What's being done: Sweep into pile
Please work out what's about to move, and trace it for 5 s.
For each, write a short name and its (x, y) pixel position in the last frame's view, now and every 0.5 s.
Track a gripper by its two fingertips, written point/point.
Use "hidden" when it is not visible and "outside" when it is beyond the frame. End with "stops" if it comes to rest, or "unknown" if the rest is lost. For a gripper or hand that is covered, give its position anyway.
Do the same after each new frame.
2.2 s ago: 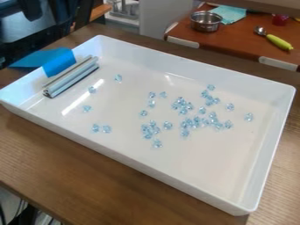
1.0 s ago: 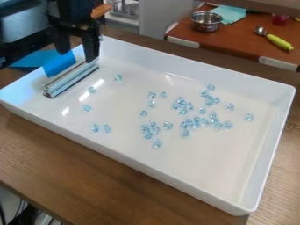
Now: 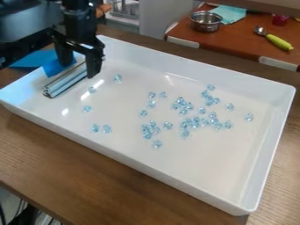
silver metal bar: (71, 77) (72, 77) (79, 82) (85, 86) (108, 97) (134, 108) (161, 120) (151, 108) (117, 79) (86, 65) (97, 84)
light blue crystal beads: (177, 114) (177, 114) (177, 114) (177, 114) (181, 116) (187, 119) (192, 122) (194, 123) stops
black robot gripper: (67, 66)/(92, 78) (68, 73)/(90, 86) (74, 78)/(92, 89) (80, 82)/(95, 91) (102, 93)/(116, 101) (127, 106)/(143, 114) (153, 118)/(170, 126) (143, 106)/(160, 113) (110, 76)/(125, 83) (82, 63)/(95, 70) (92, 82)/(106, 90)

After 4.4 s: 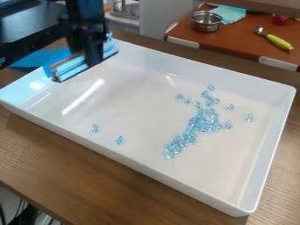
silver metal bar: (84, 62) (95, 80) (105, 99) (117, 115) (132, 118) (146, 121) (161, 124) (151, 100) (141, 75) (148, 80) (156, 88)
light blue crystal beads: (195, 124) (195, 124) (195, 124) (196, 125) (201, 128) (206, 131) (210, 134) stops
black robot gripper: (80, 59)/(93, 66) (90, 78)/(103, 86) (100, 98)/(114, 106) (111, 114)/(125, 122) (124, 117)/(140, 125) (138, 120)/(155, 127) (152, 123)/(170, 130) (144, 97)/(159, 105) (136, 71)/(149, 79) (143, 77)/(156, 85) (151, 85)/(163, 93)

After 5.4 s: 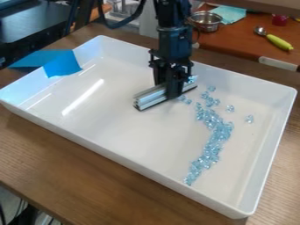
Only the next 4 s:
silver metal bar: (165, 93) (180, 97) (206, 106) (216, 122) (210, 126) (155, 104) (109, 89) (87, 84) (87, 84)
light blue crystal beads: (211, 134) (213, 135) (217, 139) (220, 146) (221, 147) (216, 146) (211, 143) (192, 126) (192, 126)
white tray with blue tape: (158, 119) (158, 119) (158, 119) (158, 119) (158, 119) (153, 117) (148, 114) (128, 101) (128, 101)
black robot gripper: (161, 90)/(173, 99) (175, 94)/(187, 103) (201, 103)/(214, 113) (210, 119)/(224, 129) (204, 123)/(218, 134) (150, 101)/(162, 110) (104, 86)/(116, 95) (81, 80)/(97, 91) (75, 81)/(99, 97)

